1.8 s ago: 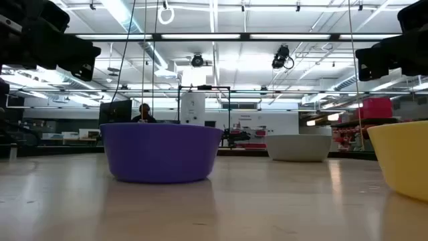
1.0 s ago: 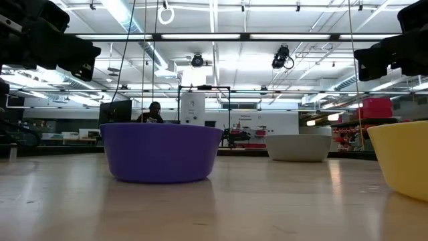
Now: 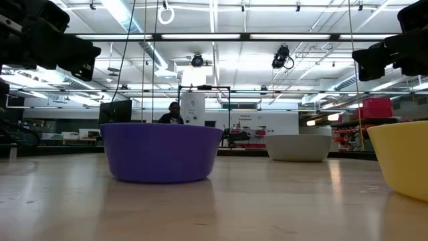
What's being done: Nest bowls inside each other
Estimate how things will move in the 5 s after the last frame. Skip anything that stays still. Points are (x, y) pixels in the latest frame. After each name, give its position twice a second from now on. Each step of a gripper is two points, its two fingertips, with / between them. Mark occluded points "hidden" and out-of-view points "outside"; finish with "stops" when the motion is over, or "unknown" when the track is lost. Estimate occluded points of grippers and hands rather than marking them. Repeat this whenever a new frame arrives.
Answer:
robot's right gripper: (386, 44)/(354, 56) (387, 44)/(353, 57) (385, 41)/(354, 53) (383, 13)/(355, 28) outside/(358, 18) outside/(358, 20) outside/(360, 19) (369, 64)/(355, 84) (375, 46)/(357, 72) outside/(396, 96) outside/(422, 125)

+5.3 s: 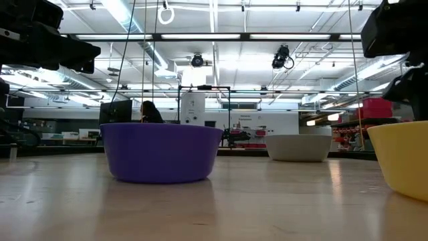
yellow bowl: (409, 160) (409, 160) (409, 160) (362, 145) (314, 130) (300, 109) (295, 96) (298, 116) (300, 129) hidden hidden
robot's right gripper: outside/(426, 139) outside outside/(423, 146) (412, 168)/(411, 168) (300, 118)/(300, 118) (301, 82)/(301, 82) (300, 98)/(300, 98) (301, 121)/(301, 121) (306, 134)/(306, 134) (306, 135)/(309, 136) (295, 125)/(303, 126)

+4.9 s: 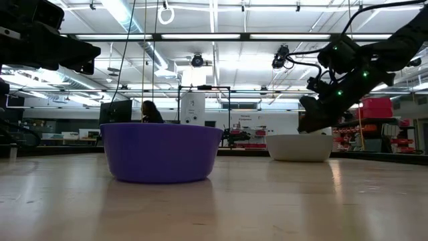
robot's left gripper: (99, 56)/(91, 53) (100, 52)/(92, 50) (97, 43)/(88, 39) (95, 43)/(85, 39) (94, 48)/(84, 44) (94, 49)/(84, 44) (96, 48)/(87, 44) (97, 42)/(88, 37) (97, 42)/(88, 35) (101, 45)/(93, 38) (118, 94)/(115, 87)
robot's right gripper: (298, 129)/(307, 130) (273, 93)/(276, 100) (287, 59)/(287, 68) outside/(297, 11) outside (371, 23)/(354, 34) (313, 64)/(312, 67) (312, 73)/(312, 77) (312, 76)/(313, 81) (312, 80)/(313, 86) (314, 85)/(314, 91)

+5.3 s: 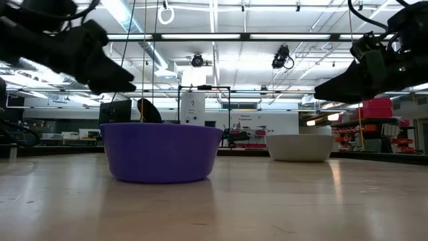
red bowl: hidden hidden hidden hidden hidden hidden hidden (206, 137) (242, 99) (275, 90) (297, 110)
robot's left gripper: (137, 90)/(135, 81) (178, 126)/(180, 128) (190, 129)/(194, 128) (183, 148)/(187, 149) (189, 150)/(192, 152) (194, 148)/(195, 148) (207, 140)/(207, 140) (216, 133)/(216, 133) (252, 84)/(252, 84) (291, 84)/(291, 84) (302, 106)/(302, 106)
robot's right gripper: (315, 89)/(314, 95) (317, 97)/(316, 102) (323, 103)/(318, 108) (323, 103)/(318, 108) (323, 103)/(319, 107) (322, 103)/(319, 107) (327, 70)/(318, 76) (335, 70)/(328, 76) stops

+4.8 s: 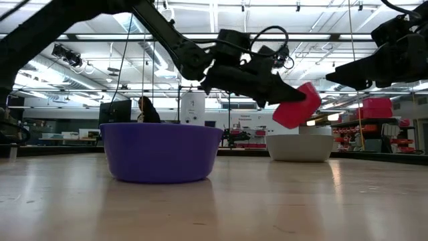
red bowl: (298, 106) (295, 117) (293, 128) (292, 133) (289, 136) (288, 138) hidden hidden hidden hidden hidden
large grey bowl: (300, 148) (297, 148) (295, 148) (294, 148) stops
robot's left gripper: (306, 97)/(306, 97) (300, 115)/(300, 115) (301, 122)/(301, 121) (298, 122)/(303, 119) (288, 131)/(296, 129) (306, 107)/(314, 103) (313, 111)/(317, 107) (297, 119)/(301, 120) (218, 95)/(215, 91) (189, 138)/(182, 137) (185, 138)/(178, 135)
robot's right gripper: (336, 71)/(327, 77) (336, 71)/(327, 78) (335, 72)/(327, 77) (335, 72)/(328, 77) (334, 73)/(328, 77) (335, 72)/(328, 77) (335, 72)/(327, 78) (335, 73)/(327, 80) (335, 78)/(326, 86) (334, 83)/(326, 91) (334, 85)/(326, 92)

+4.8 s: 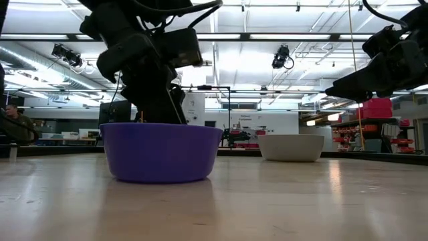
purple bowl: (161, 153) (161, 153) (168, 147) (231, 137) (259, 92) (278, 90) (292, 84) (290, 107) (288, 129) (288, 134) (288, 135)
robot's left gripper: (187, 138)/(180, 135) (186, 137)/(182, 135) (185, 139)/(185, 139) (232, 113)/(232, 113) (254, 80)/(254, 80) (268, 84)/(268, 84) (278, 82)/(278, 82) (286, 107)/(286, 107) (276, 124)/(276, 124) (276, 124)/(279, 124) (282, 104)/(292, 99)
robot's right gripper: (334, 85)/(326, 92) (333, 85)/(327, 91) (333, 85)/(327, 91) (333, 87)/(327, 93) (332, 87)/(326, 93) (336, 70)/(327, 81) (344, 57)/(337, 68) (347, 63)/(338, 75) stops

